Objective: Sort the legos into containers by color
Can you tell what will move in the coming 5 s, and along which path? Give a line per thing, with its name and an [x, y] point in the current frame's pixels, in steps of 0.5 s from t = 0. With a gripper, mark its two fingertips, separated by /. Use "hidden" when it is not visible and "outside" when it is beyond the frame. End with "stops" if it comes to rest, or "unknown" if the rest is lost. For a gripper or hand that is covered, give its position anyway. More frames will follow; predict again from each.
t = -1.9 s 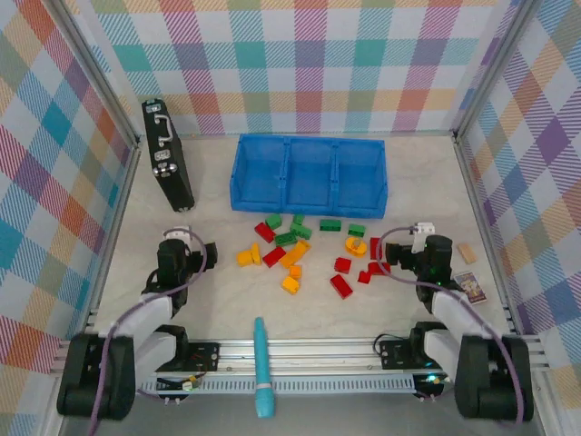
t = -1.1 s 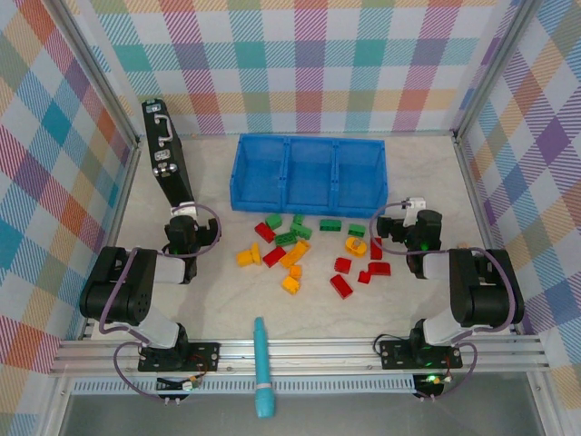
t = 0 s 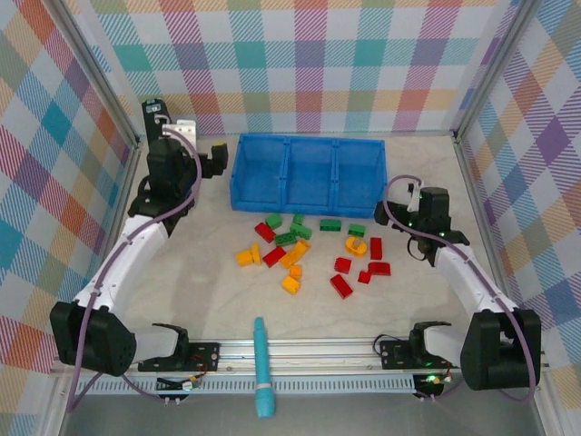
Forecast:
long red lego brick: [376, 248] [376, 248] [376, 248] [379, 247] [383, 216] [379, 194] [368, 194] [358, 194] hidden hidden hidden
robot's left gripper: [181, 142]/[218, 145] [206, 155]/[239, 161] [208, 158]/[241, 165] [208, 158]/[241, 165] [207, 157]/[240, 164] [203, 156]/[237, 165] [201, 159]/[235, 166] [201, 160]/[235, 166] [201, 159]/[235, 166] [216, 121]/[251, 141] [221, 120]/[254, 144]
robot's right gripper: [381, 208]/[411, 214] [373, 238]/[397, 246] [372, 245]/[391, 249] [373, 247]/[387, 249] [381, 240]/[390, 241] [370, 172]/[379, 171] [353, 184]/[363, 181] [348, 190]/[364, 186] [341, 246]/[366, 240] [346, 250]/[364, 246] [351, 244]/[365, 241]

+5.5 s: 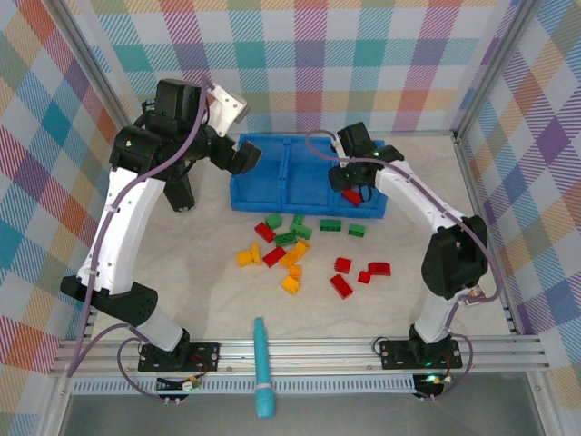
curved red lego brick: [379, 269] [379, 269] [379, 269] [379, 269] [379, 269] [379, 269] [379, 270] [380, 255] [382, 190] [362, 183] hidden
robot's left gripper: [224, 127]/[255, 151] [223, 128]/[255, 153] [223, 128]/[255, 153] [223, 133]/[254, 157] [223, 134]/[254, 157] [213, 133]/[245, 155] [212, 134]/[243, 155] [205, 134]/[238, 154] stops
robot's right gripper: [337, 181]/[350, 177] [312, 178]/[323, 171] [308, 182]/[323, 172] [354, 223]/[379, 223] [377, 263]/[395, 285] [381, 258]/[388, 284] [380, 260]/[385, 282] [381, 261]/[385, 269] [375, 180]/[383, 182] [356, 184]/[366, 182] [353, 186]/[372, 181]

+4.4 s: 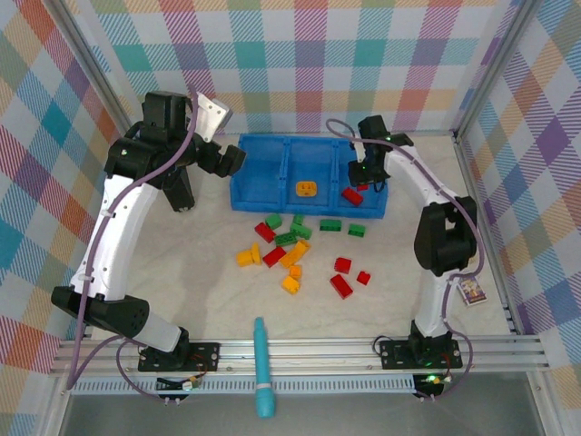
curved red lego brick: [362, 183] hidden hidden [373, 199] [373, 199] [373, 199] hidden [373, 199] stops
square red lego brick: [342, 265] [342, 265] [342, 265] [342, 265] [342, 265] [345, 266] hidden hidden hidden [364, 180] [366, 177]
robot's left gripper: [205, 132]/[238, 153] [205, 132]/[238, 152] [205, 130]/[238, 150] [209, 134]/[242, 153] [210, 135]/[242, 154] [210, 136]/[242, 155] [209, 136]/[241, 155] [203, 149]/[237, 163] [208, 228]/[240, 223] [228, 247]/[257, 241] [228, 258]/[252, 251]
robot's right gripper: [357, 181]/[366, 179] [353, 187]/[371, 183] [350, 231]/[372, 231] [335, 255]/[358, 261] [331, 263]/[354, 268] [336, 268]/[349, 270] [352, 220]/[365, 221] [352, 180]/[364, 179] [348, 177]/[362, 176] [346, 175]/[364, 173] [345, 172]/[363, 170]

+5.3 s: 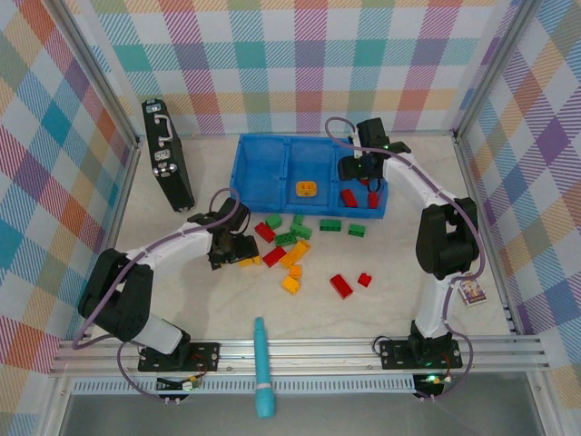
square yellow lego brick: [245, 259] [244, 259] [239, 263] [237, 263] hidden hidden hidden [315, 177] stops
robot's left gripper: [226, 262]/[251, 254] [230, 259]/[254, 251] [226, 269]/[248, 260] [227, 268]/[241, 263] [242, 221]/[255, 218] [288, 165]/[301, 166] [303, 169]/[315, 170] [301, 166]/[317, 168] [273, 167]/[292, 172] [243, 234]/[263, 236] [249, 241]/[268, 241]
robot's right gripper: [344, 172]/[363, 170] [344, 173]/[363, 171] [344, 173]/[363, 171] [344, 175]/[363, 172] [344, 172]/[364, 170] [347, 193]/[369, 190] [357, 218]/[380, 217] [358, 230]/[381, 229] [352, 218]/[375, 215] [345, 208]/[366, 205] [341, 207]/[362, 204]

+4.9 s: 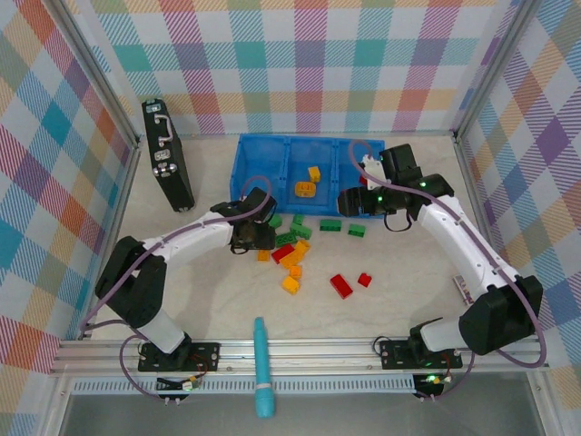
rectangular yellow lego brick: [263, 251] [269, 236] [274, 222] [282, 209] [297, 200] [312, 191] [324, 184] stops
robot's left gripper: [247, 241]/[267, 241] [253, 247]/[272, 247] [259, 251]/[268, 250] [284, 187]/[294, 188] [309, 168]/[318, 169] [305, 166]/[318, 168] [279, 180]/[298, 186] [273, 273]/[292, 286] [281, 278]/[300, 293] [285, 282]/[296, 291] [298, 186]/[310, 192]
robot's right gripper: [341, 206]/[363, 204] [339, 209]/[361, 206] [339, 209]/[361, 207] [341, 211]/[364, 209] [343, 208]/[366, 207] [337, 203]/[360, 202] [338, 201]/[363, 198] [340, 192]/[366, 186] [345, 184]/[373, 176] [346, 188]/[374, 179] [356, 202]/[386, 194]

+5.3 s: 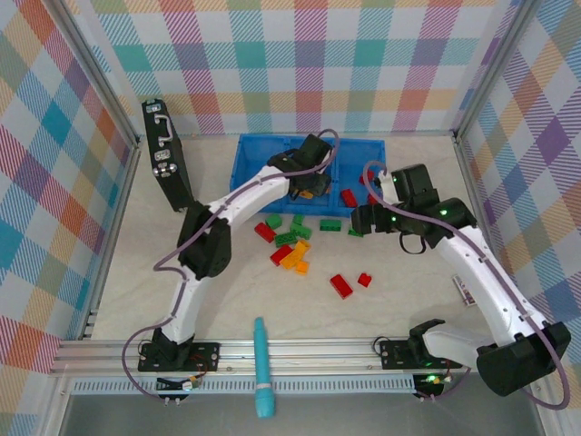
rounded yellow lego piece: [304, 190] [304, 190] [299, 198] stops
robot's left gripper: [309, 176]/[320, 182] [305, 165]/[320, 172] [304, 154]/[322, 164] [299, 123]/[320, 134] [285, 134]/[308, 147] [280, 146]/[302, 158] [261, 156]/[284, 170] [229, 145]/[255, 156] [211, 151]/[238, 161] [171, 160]/[203, 167] [166, 171]/[198, 177]
robot's right gripper: [357, 219]/[387, 215] [353, 243]/[381, 242] [348, 239]/[375, 242] [344, 233]/[370, 236] [347, 234]/[370, 237] [353, 235]/[369, 237] [354, 233]/[368, 234] [354, 214]/[368, 214] [334, 178]/[348, 176] [283, 173]/[296, 169] [261, 180]/[274, 174]

